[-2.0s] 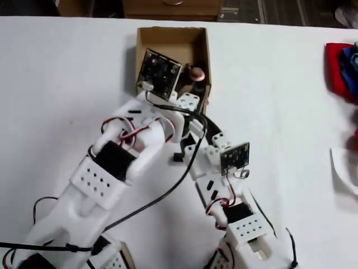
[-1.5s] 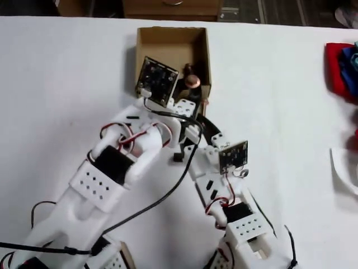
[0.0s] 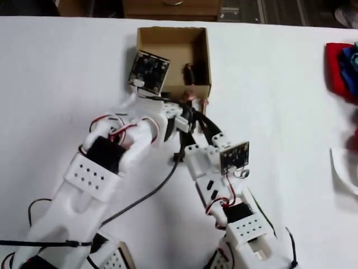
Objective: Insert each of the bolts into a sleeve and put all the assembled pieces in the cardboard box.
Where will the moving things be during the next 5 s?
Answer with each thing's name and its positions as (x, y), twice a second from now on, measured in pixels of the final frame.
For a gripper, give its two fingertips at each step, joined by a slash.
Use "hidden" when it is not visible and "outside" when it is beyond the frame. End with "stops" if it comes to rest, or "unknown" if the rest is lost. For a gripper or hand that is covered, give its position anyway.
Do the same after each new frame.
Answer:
copper bolt: (189, 97) (189, 110) (189, 114) (186, 92) (177, 34) (173, 25) (175, 50) (175, 63) hidden (180, 75) hidden
black sleeve: (189, 116) (189, 118) (188, 120) (185, 100) (177, 40) (172, 24) hidden hidden hidden (180, 75) hidden
left gripper: (180, 97)/(191, 103) (150, 61)/(175, 67) (70, 78)/(92, 80) (71, 126)/(85, 128) (77, 150)/(87, 151) stops
right gripper: (184, 116)/(195, 113) (184, 117)/(195, 114) (183, 120)/(194, 117) (179, 99)/(191, 97) (172, 40)/(183, 38) (168, 31)/(179, 29) (171, 58)/(182, 56) (172, 69)/(183, 67) (171, 63)/(186, 60) (185, 57)/(199, 55) (177, 83)/(192, 80)

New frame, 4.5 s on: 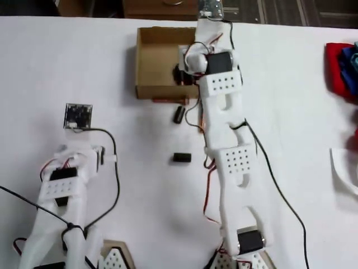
right gripper: (185, 57)/(199, 55) (177, 83)/(192, 80) (169, 109)/(184, 105) (171, 111)/(186, 107) (173, 112)/(187, 110) (173, 115)/(187, 112) (172, 119)/(187, 114) (172, 121)/(187, 115) (173, 119)/(187, 114) stops

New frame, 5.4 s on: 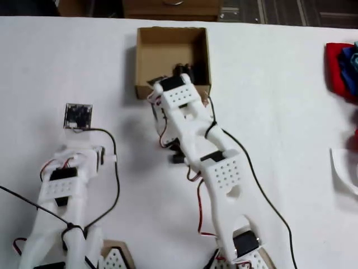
left gripper: (77, 150)/(87, 151) (77, 150)/(87, 151) (84, 151)/(94, 154) (130, 128)/(138, 138) (153, 110)/(155, 126) (161, 102)/(162, 119) (163, 98)/(164, 113) (165, 95)/(165, 110) (165, 99)/(165, 112) (169, 99)/(170, 112) (169, 99)/(170, 108)
right gripper: (175, 117)/(184, 113) (175, 117)/(184, 113) (195, 105)/(205, 103) (262, 123)/(272, 123) (266, 134)/(276, 134) stops

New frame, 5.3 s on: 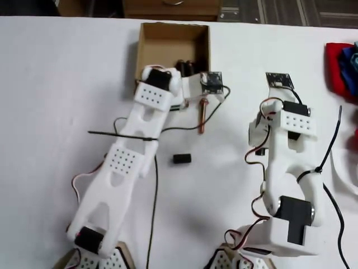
copper bolt: (171, 103) hidden hidden (160, 109) (149, 130) (147, 134) (149, 132) (152, 120) (156, 95) (158, 101) (158, 98)
left gripper: (167, 99)/(168, 106) (171, 103)/(172, 109) (167, 102)/(169, 108) (160, 105)/(164, 110) (150, 124)/(156, 129) (148, 128)/(156, 133) (152, 126)/(163, 132) (152, 116)/(157, 120) (154, 91)/(160, 94) (156, 95)/(163, 98) (155, 94)/(163, 97)
right gripper: (267, 136)/(277, 137) (267, 136)/(277, 137) (267, 136)/(277, 137) (267, 136)/(277, 137) (267, 136)/(277, 137) (267, 136)/(277, 137) (267, 136)/(277, 137) (265, 139)/(275, 140) (255, 145)/(265, 145) (245, 146)/(255, 144) (225, 143)/(235, 140)

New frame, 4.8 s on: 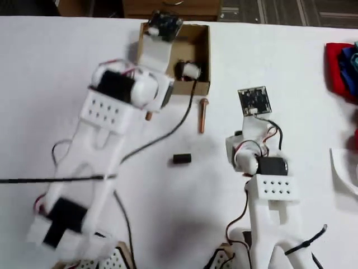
copper bolt: (153, 104) (164, 88) (166, 78) (181, 77) (191, 83) (193, 83) (193, 84) (192, 86) (191, 87) (199, 94) (202, 99)
black sleeve: hidden (197, 140) (198, 123) (200, 119) (201, 119) (202, 119) (202, 119) (202, 119) (202, 119) hidden hidden
left gripper: (152, 99)/(158, 101) (161, 87)/(169, 90) (162, 78)/(171, 81) (176, 77)/(186, 79) (186, 83)/(196, 87) (187, 83)/(197, 86) (187, 84)/(197, 87) (187, 85)/(197, 89) (187, 87)/(197, 90) (194, 93)/(204, 97) (197, 98)/(206, 102)
right gripper: (242, 143)/(252, 141) (201, 142)/(211, 138) (193, 123)/(204, 120) (194, 119)/(206, 116) (195, 119)/(207, 117) stops

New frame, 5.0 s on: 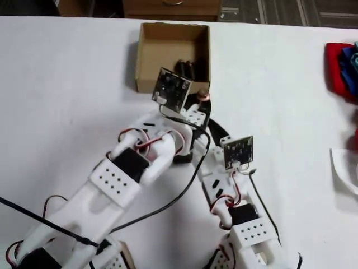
copper bolt: (202, 99) (202, 117) (202, 120) (207, 129) (205, 104) hidden (180, 35) (175, 46) (167, 56) (169, 63) (170, 72)
black sleeve: hidden (202, 123) (202, 125) (206, 136) (205, 112) hidden hidden hidden hidden hidden (169, 73)
left gripper: (197, 98)/(206, 102) (196, 116)/(205, 122) (180, 98)/(196, 104) (86, 137)/(100, 139) (88, 151)/(101, 154) stops
right gripper: (197, 120)/(209, 118) (197, 120)/(209, 118) (195, 122)/(208, 119) (201, 132)/(213, 131) (198, 111)/(211, 109) (182, 47)/(193, 45) (177, 45)/(187, 42) (171, 55)/(182, 53) (164, 65)/(175, 62) (167, 62)/(180, 59) (173, 52)/(189, 48)

